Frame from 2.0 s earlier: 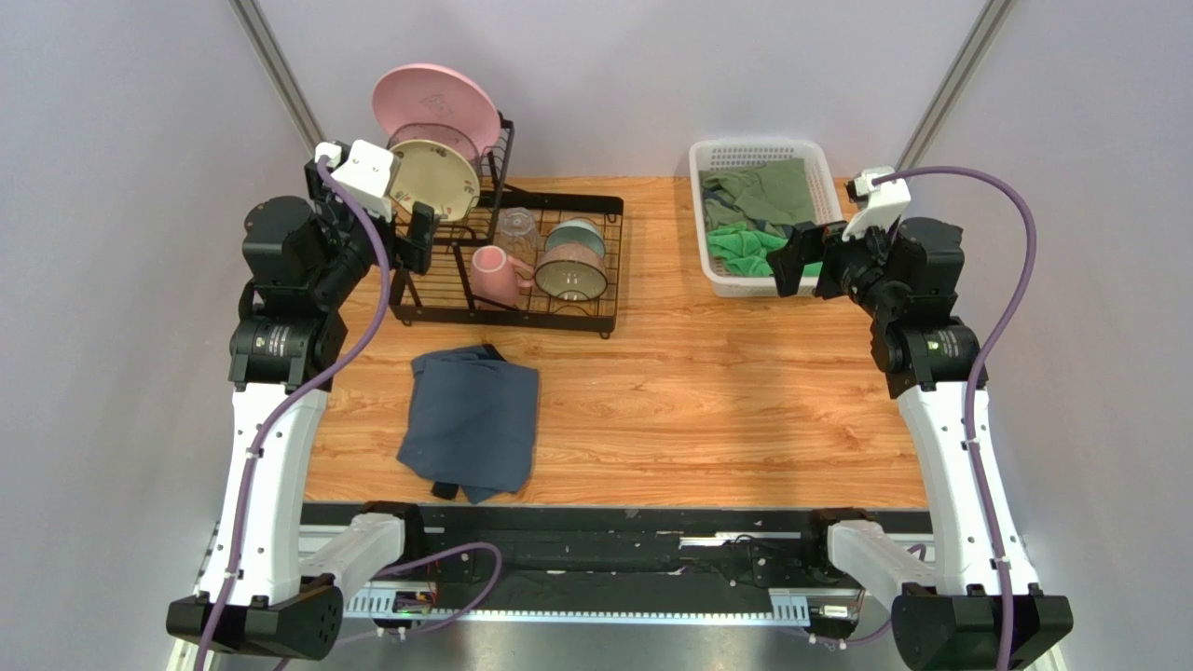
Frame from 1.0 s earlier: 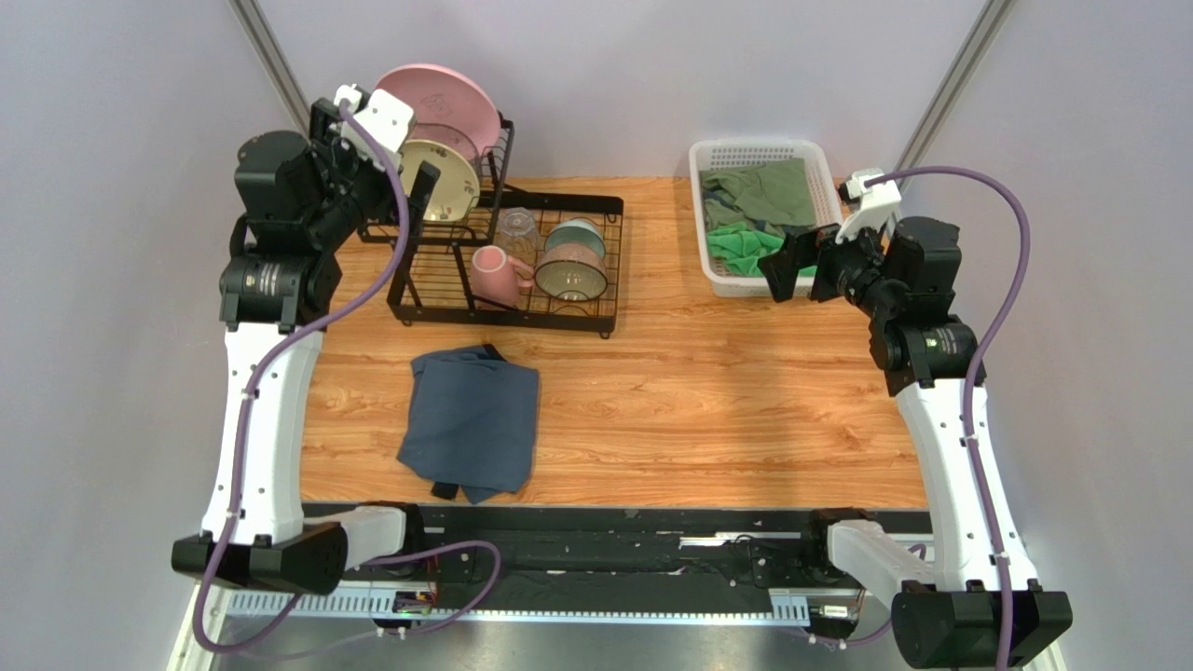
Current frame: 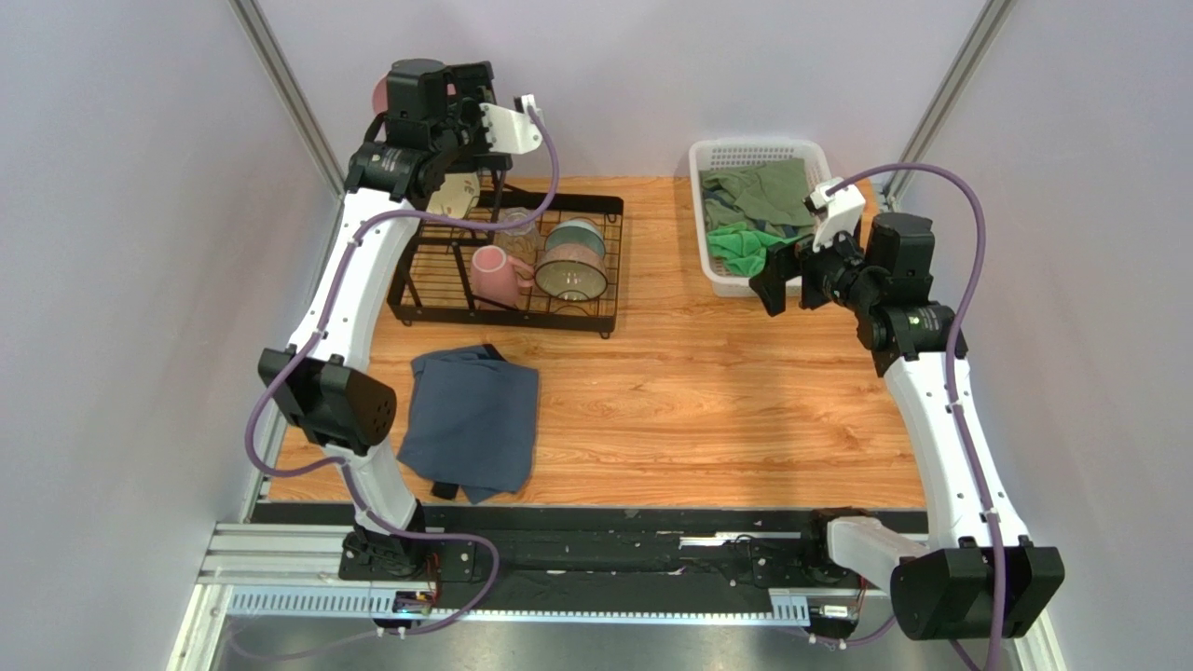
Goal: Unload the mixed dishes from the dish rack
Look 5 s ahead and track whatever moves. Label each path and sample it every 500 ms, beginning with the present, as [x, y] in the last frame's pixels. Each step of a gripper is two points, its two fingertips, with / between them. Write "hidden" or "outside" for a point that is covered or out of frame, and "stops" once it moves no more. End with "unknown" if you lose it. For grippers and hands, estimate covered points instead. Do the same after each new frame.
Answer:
pink plate: [436, 114] [436, 114] [436, 114] [436, 114] [436, 114] [436, 114] [434, 114] [433, 103] [447, 74] [466, 35] [520, 122]
robot's left gripper: [456, 75]/[471, 134] [460, 54]/[466, 111] [468, 66]/[467, 116] [464, 63]/[462, 102] [464, 64]/[462, 87] [461, 70]/[460, 74] [457, 68]/[457, 72] [450, 56]/[450, 59] [449, 33]/[449, 35] [428, 5]/[429, 6] [453, 66]/[454, 67]

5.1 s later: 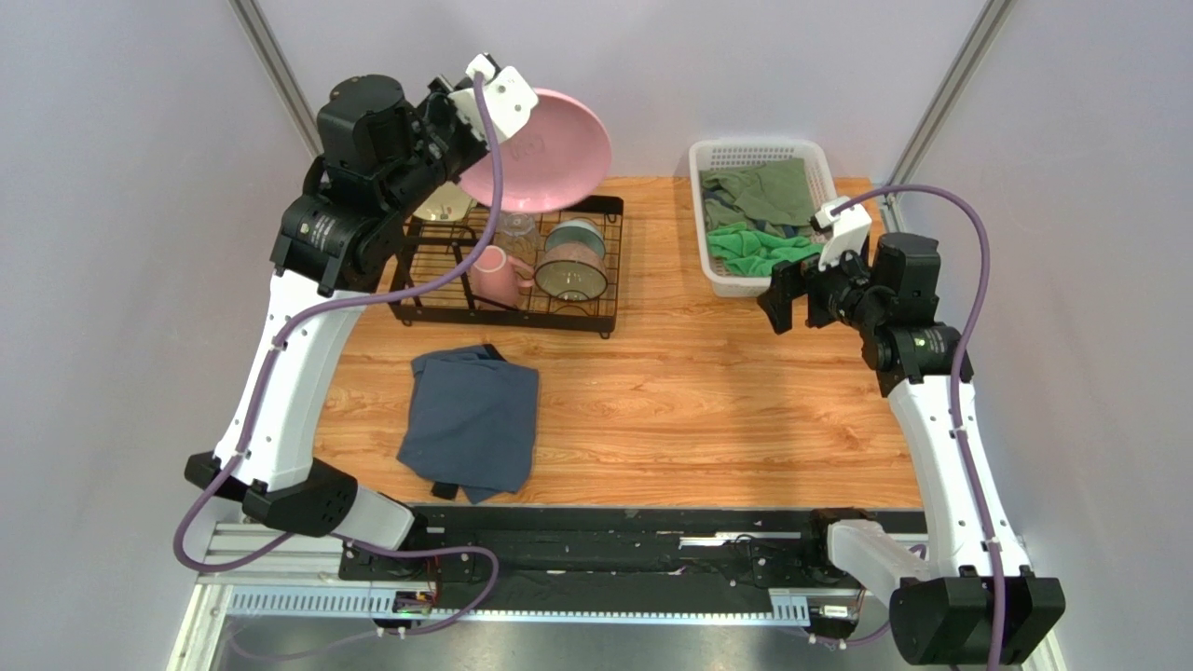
pink plate: [535, 151] [590, 248] [614, 268] [619, 276] [623, 277] [654, 288] [748, 319] [781, 371] [798, 389] stops
robot's left gripper: [477, 104]/[478, 105] [548, 210]/[549, 211] [571, 222]/[572, 223] [574, 232]/[575, 233] [572, 227]/[582, 239] [535, 217]/[570, 257] [524, 276]/[555, 319] [519, 288]/[549, 331] [519, 288]/[548, 331] [518, 286]/[548, 329] [501, 260]/[535, 305]
robot's right gripper: [759, 299]/[810, 277] [741, 278]/[775, 257] [703, 279]/[726, 256] [668, 271]/[686, 255] [673, 259]/[674, 259] [696, 273]/[697, 272] [799, 310]/[800, 310] [822, 364]/[823, 364] [838, 381]/[839, 381] [839, 390]/[846, 390] [838, 382]/[868, 378]

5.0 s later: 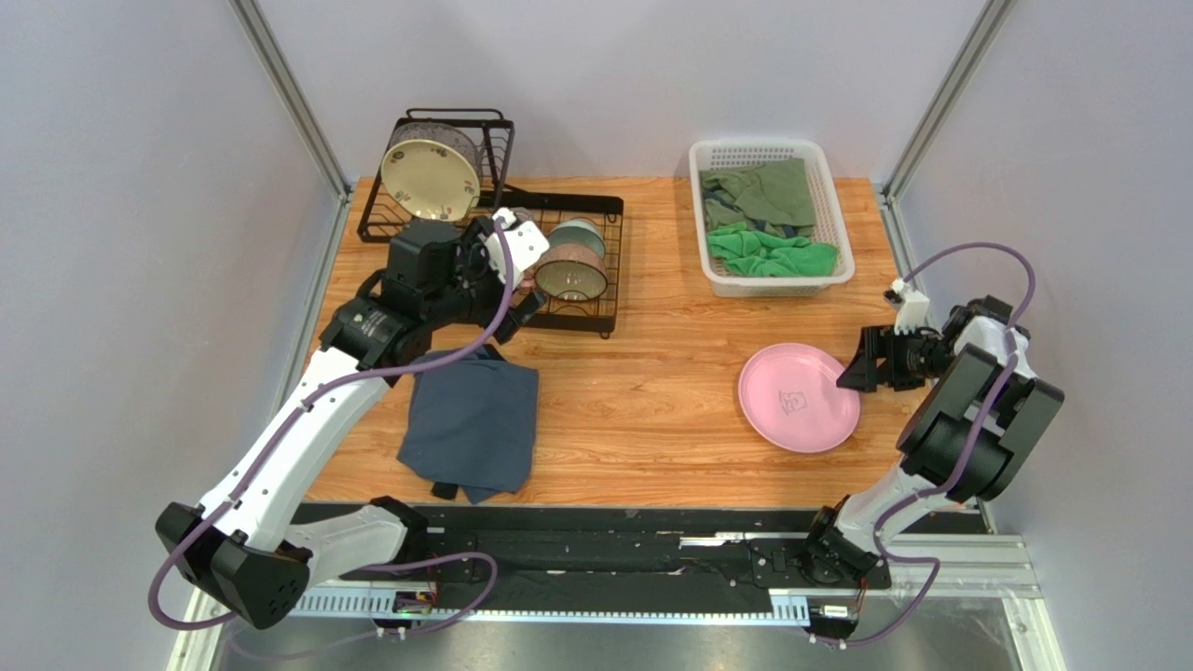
robot's left gripper: [501, 260]/[535, 305] [447, 134]/[483, 190] [455, 108]/[458, 168] [455, 124]/[440, 178] [452, 138]/[437, 178] [448, 145]/[439, 170] [449, 147]/[443, 161] [449, 146]/[446, 154] [446, 147]/[445, 151] stops
robot's right gripper: [838, 382]/[868, 378] [841, 353]/[883, 337] [828, 345]/[872, 322] [825, 347]/[867, 325] [824, 347]/[864, 327] [823, 349]/[862, 330] [820, 354]/[859, 335] [820, 356]/[859, 336] stops

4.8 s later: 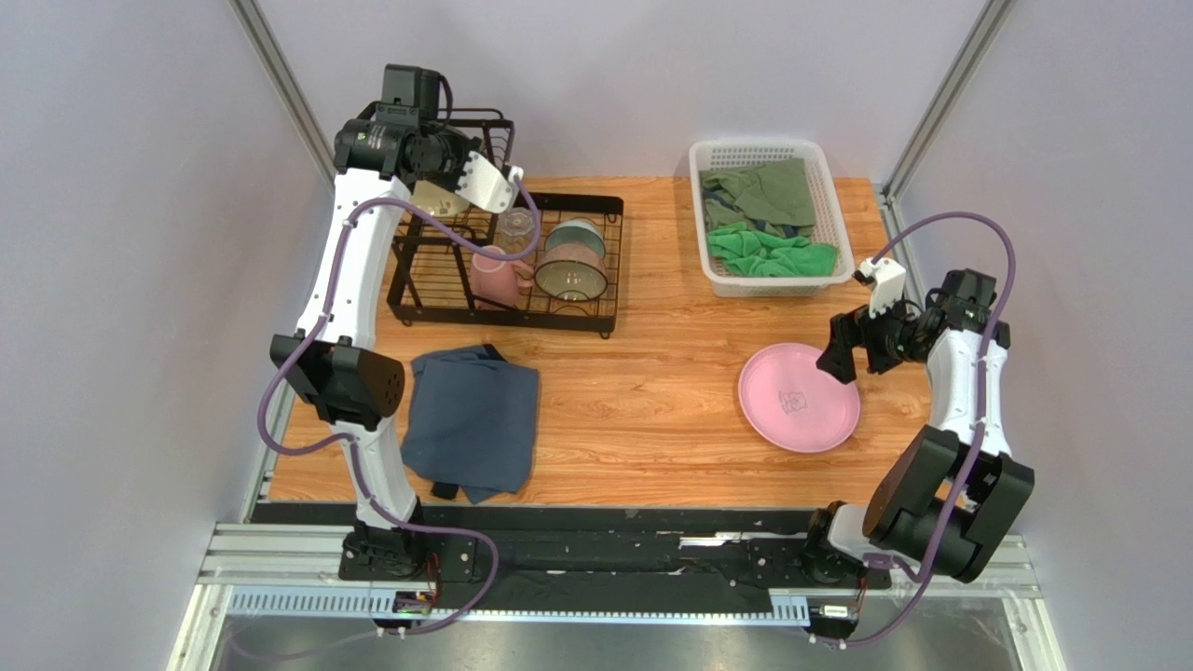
cream patterned plate: [427, 183] [418, 166] hidden [483, 209] [535, 268] [554, 275] [557, 278] [562, 283] [620, 303] [754, 329] [790, 371]
robot's left gripper: [442, 145]/[441, 148] [432, 129]/[432, 130] [423, 115]/[423, 115] [447, 169]/[447, 170] [508, 232]/[509, 232] [522, 242]/[522, 242] [524, 247]/[524, 247] [518, 240]/[530, 267] [481, 212]/[519, 269] [491, 264]/[521, 316] [504, 288]/[528, 336]
robot's right gripper: [818, 363]/[857, 343] [819, 363]/[859, 341] [819, 360]/[859, 336] [767, 324]/[805, 287] [668, 312]/[694, 269] [617, 306]/[640, 268] [594, 298]/[607, 274] [601, 281]/[602, 280] [661, 298]/[662, 297] [794, 337]/[795, 336] [824, 379]/[825, 378]

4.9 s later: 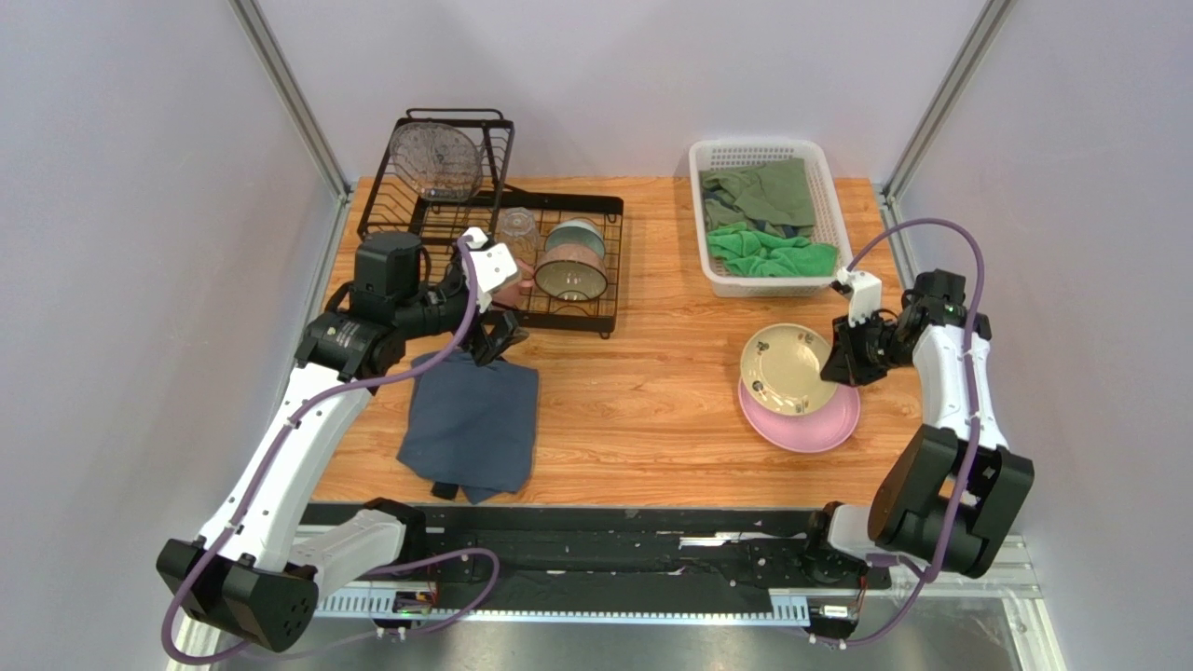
cream patterned plate: [790, 369] [789, 387] [791, 394] stops
robot's left gripper: [504, 287]/[528, 335] [505, 292]/[528, 340] [505, 295]/[527, 343] [503, 297]/[526, 344] [473, 246]/[503, 296] [447, 117]/[468, 177] [449, 91]/[445, 148] [457, 111]/[444, 159] [452, 115]/[442, 150] [445, 122]/[443, 131] [442, 123]/[441, 130]
robot's right gripper: [823, 374]/[824, 374] [822, 393]/[823, 393] [820, 399]/[831, 395] [823, 400]/[839, 393] [826, 382]/[858, 368] [810, 355]/[847, 332] [802, 352]/[835, 331] [796, 354]/[826, 336] [796, 355]/[826, 337] stops

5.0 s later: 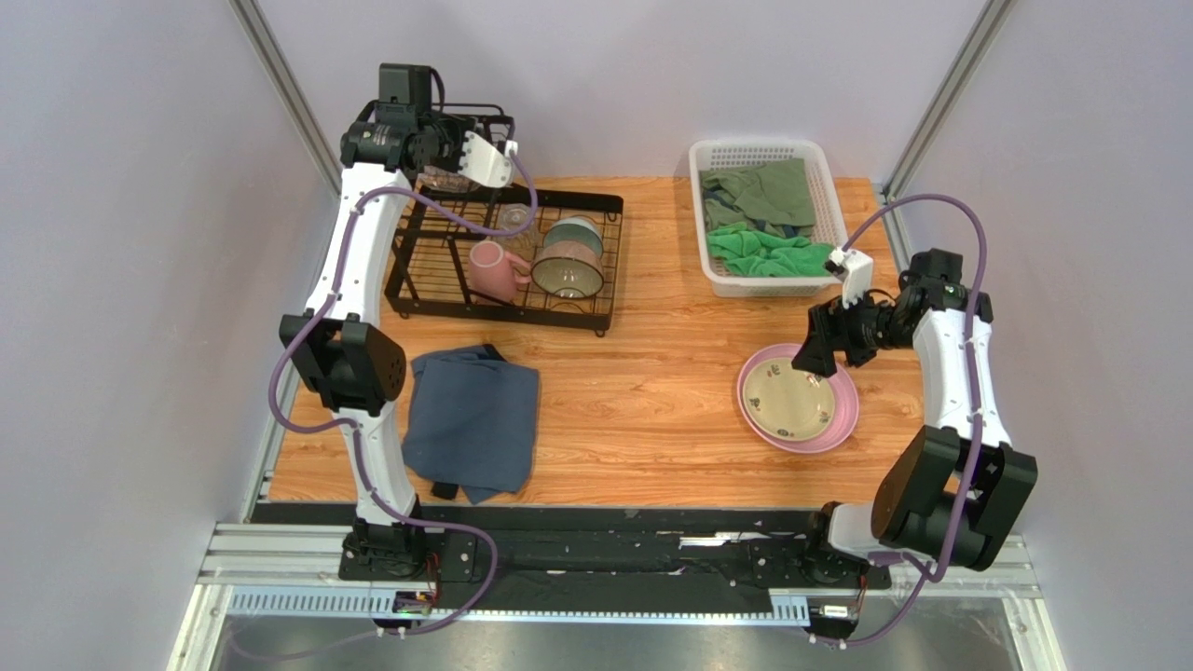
clear glass plate: [438, 158] [434, 144] [444, 138] [490, 180] [553, 251] [582, 285] [583, 291] [590, 292] [641, 303] [745, 334] [788, 376]
robot's left gripper: [442, 124]/[440, 131] [431, 110]/[431, 114] [415, 92]/[416, 95] [453, 175]/[456, 178] [520, 240]/[521, 241] [549, 272]/[551, 273] [550, 277]/[551, 278] [543, 274]/[560, 291] [528, 265]/[556, 301] [521, 277]/[549, 314] [520, 281]/[548, 319]
robot's right gripper: [793, 363]/[822, 346] [794, 369]/[824, 348] [794, 371]/[825, 347] [760, 334]/[787, 309] [659, 314]/[682, 285] [627, 296]/[653, 268] [616, 283]/[624, 273] [617, 275]/[618, 274] [669, 287]/[670, 286] [777, 333]/[778, 332] [819, 374]/[820, 374]

